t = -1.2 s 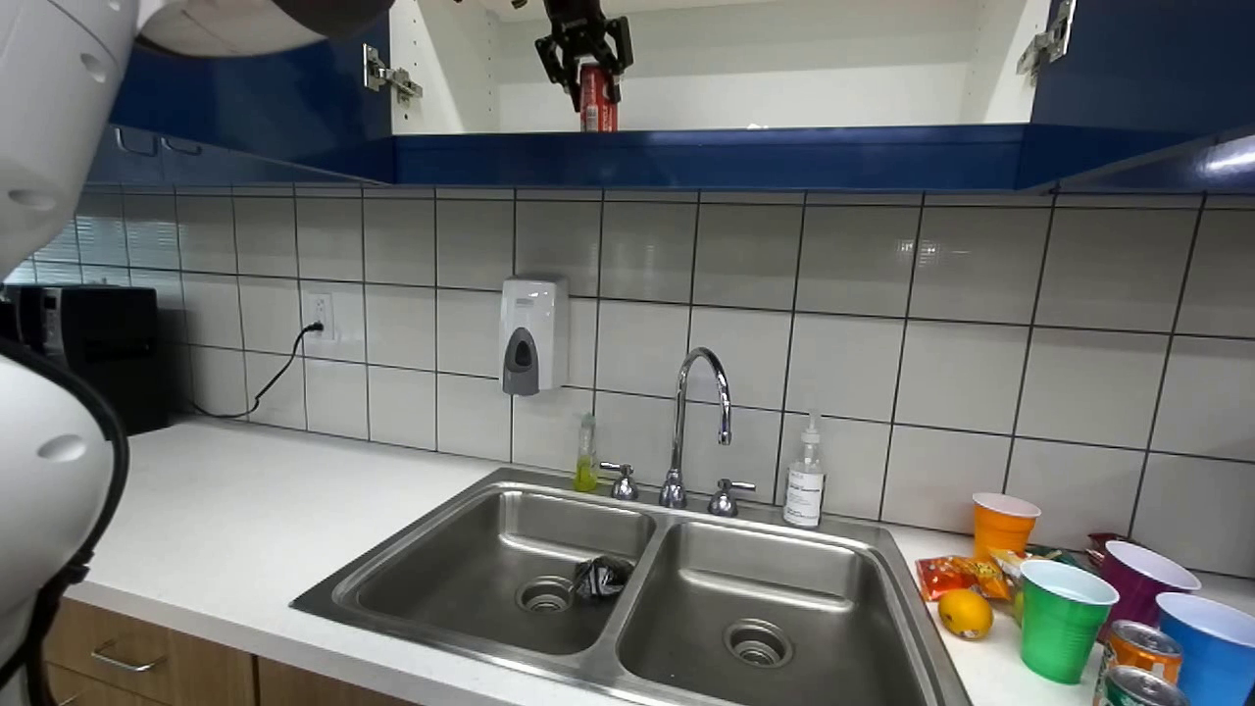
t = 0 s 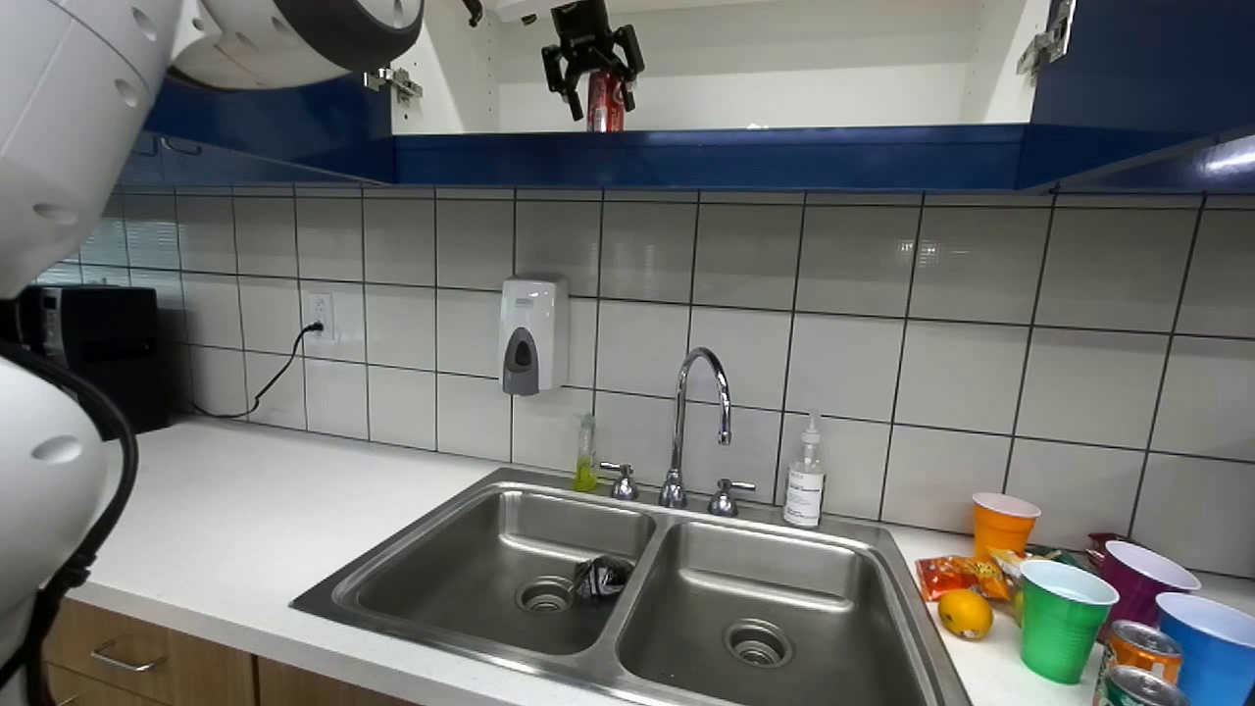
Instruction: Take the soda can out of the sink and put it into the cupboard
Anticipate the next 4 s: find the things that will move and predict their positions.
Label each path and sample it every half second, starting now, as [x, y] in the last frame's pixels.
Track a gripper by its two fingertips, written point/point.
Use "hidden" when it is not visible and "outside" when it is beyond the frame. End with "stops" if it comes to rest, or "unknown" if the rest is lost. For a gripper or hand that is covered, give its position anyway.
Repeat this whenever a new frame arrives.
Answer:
gripper: [631, 109]/[582, 119] [619, 99]/[569, 108] [606, 78]/[554, 88] [587, 67]/[534, 76] [564, 65]/[509, 76] [549, 80]/[494, 91] [536, 112]/[478, 121] [519, 142]/[460, 152] [509, 174]/[449, 181]

